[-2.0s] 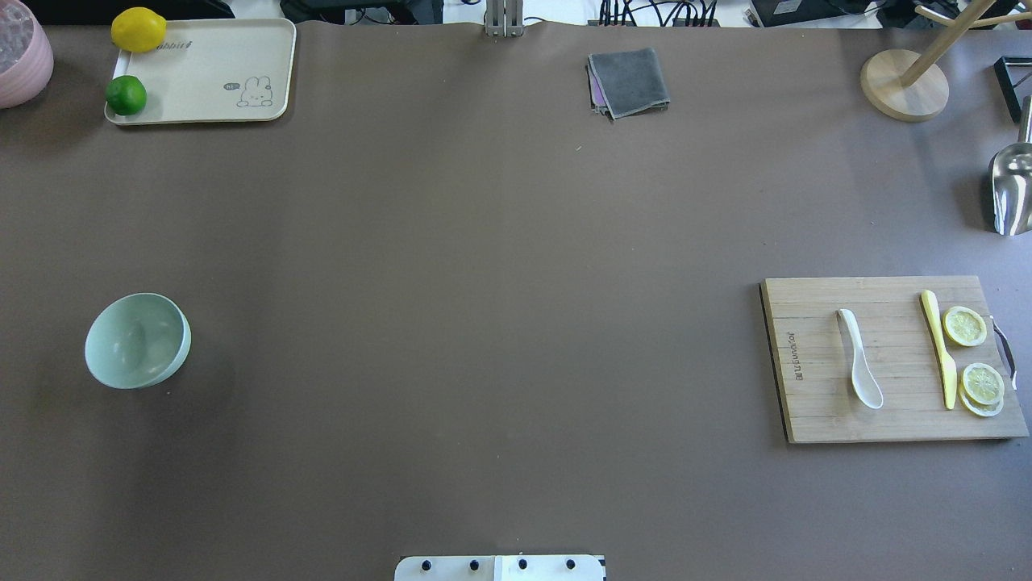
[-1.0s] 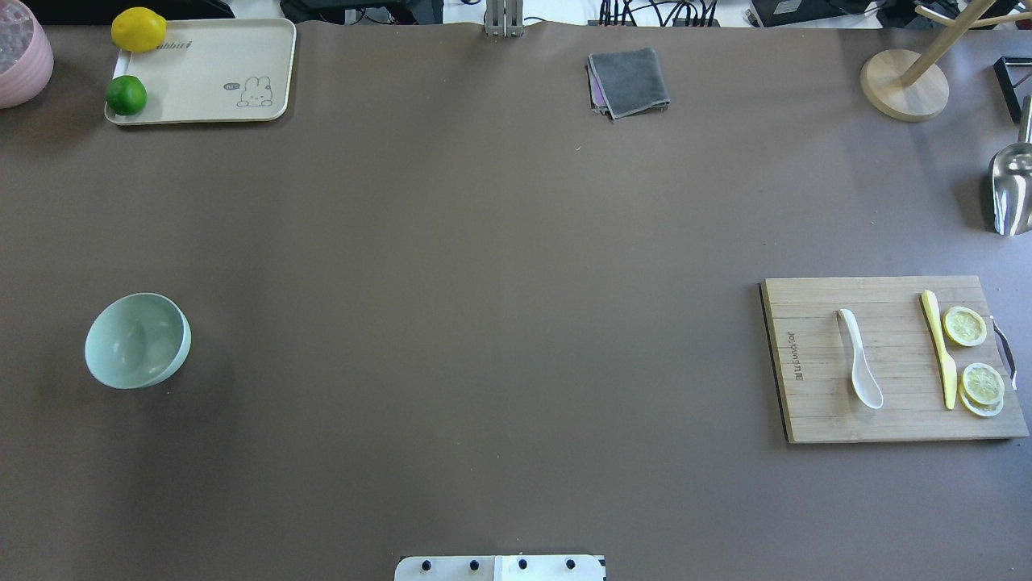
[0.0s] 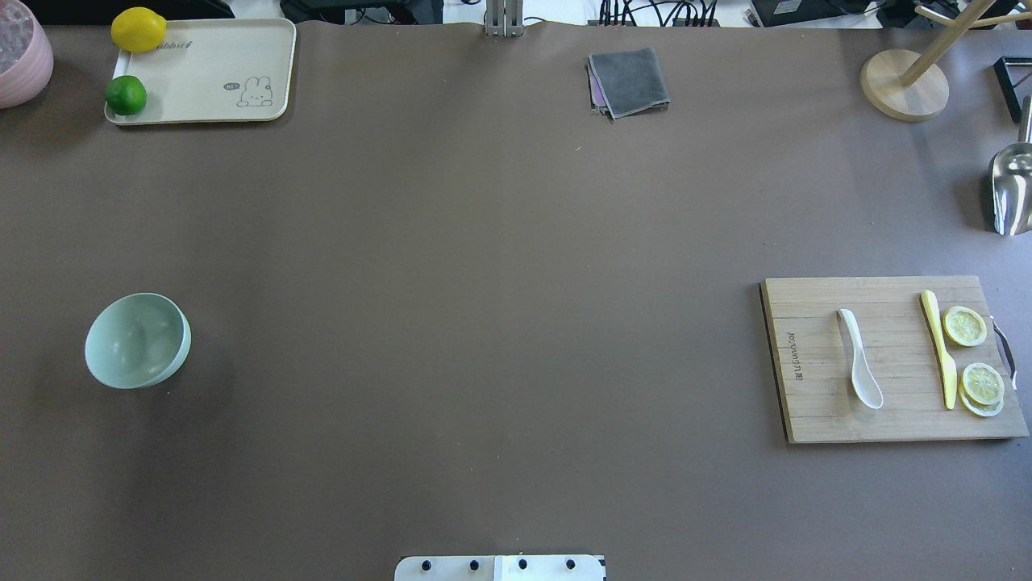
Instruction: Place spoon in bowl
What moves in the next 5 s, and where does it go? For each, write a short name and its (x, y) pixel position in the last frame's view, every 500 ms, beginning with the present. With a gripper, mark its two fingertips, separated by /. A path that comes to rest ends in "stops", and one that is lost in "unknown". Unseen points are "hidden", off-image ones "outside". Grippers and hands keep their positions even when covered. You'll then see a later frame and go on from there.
light green bowl: (139, 341) (139, 341) (139, 341) (139, 341) (139, 341) (139, 341) (139, 341) (139, 341) (140, 340) (144, 339) (174, 328)
robot's left gripper: outside outside outside outside outside outside/(36, 298) (31, 325)/(86, 335) (56, 335)/(102, 344) (74, 336)/(107, 343) (97, 337)/(101, 338) (144, 309)/(146, 309)

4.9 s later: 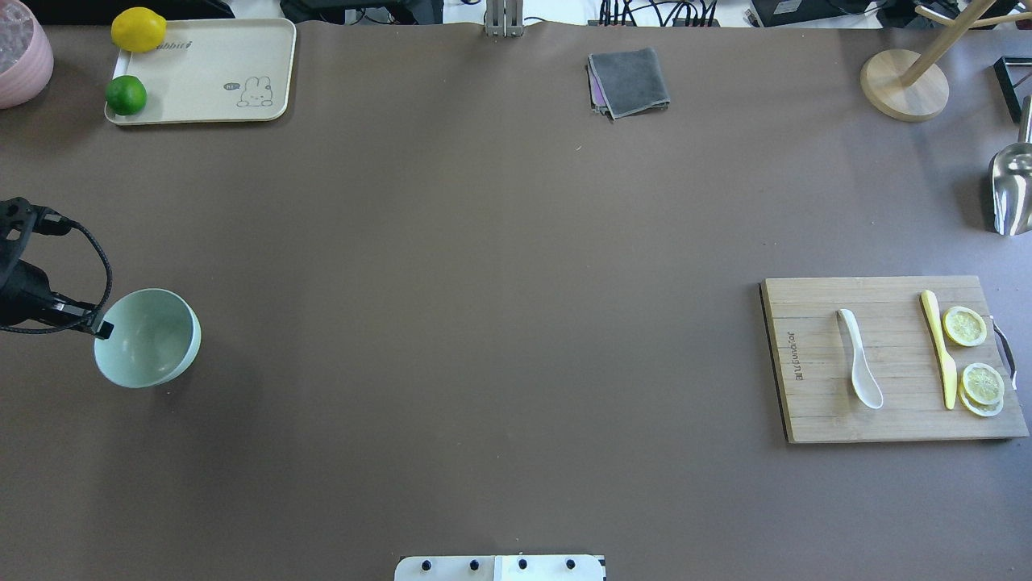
light green bowl: (147, 337) (284, 292) (433, 309) (469, 327) (496, 345) (500, 348) (499, 350) stops
white ceramic spoon: (861, 363) (861, 363) (861, 363) (861, 363) (861, 363) (861, 363) (861, 363) (839, 353) (780, 324) (715, 297) (580, 316)
robot's left gripper: (127, 317)/(130, 317) (238, 291)/(240, 291) (385, 318)/(388, 317) (439, 339)/(441, 339) (448, 351)/(451, 350) (451, 354)/(454, 354) (451, 355)/(453, 355) (445, 356)/(463, 354) (403, 344)/(466, 336) (309, 314)/(373, 312) (211, 277)/(274, 282)
robot's right gripper: outside (956, 253)/(1012, 251) (881, 284)/(935, 286) (842, 305)/(896, 308) (829, 322)/(882, 324) (828, 337)/(875, 338) (838, 342)/(866, 343) (848, 344)/(857, 344) (828, 330)/(838, 330) (710, 272)/(721, 274) (573, 289)/(583, 292)

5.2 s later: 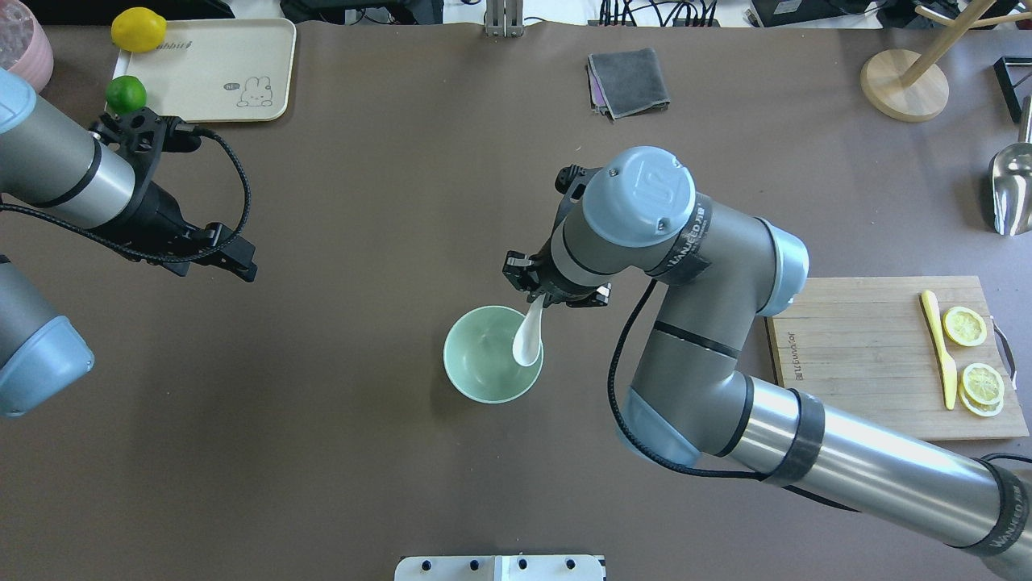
white ceramic spoon: (531, 326) (501, 331) (500, 336) stops
robot's left gripper: (193, 269)/(255, 275) (190, 265)/(251, 271) (175, 259)/(236, 266) (69, 245)/(130, 260) outside outside outside outside outside outside outside
robot's right gripper: (536, 296)/(546, 299) (504, 298)/(516, 302) (535, 276)/(589, 295) (707, 242)/(770, 252) (941, 238)/(1002, 233) outside outside outside outside stops

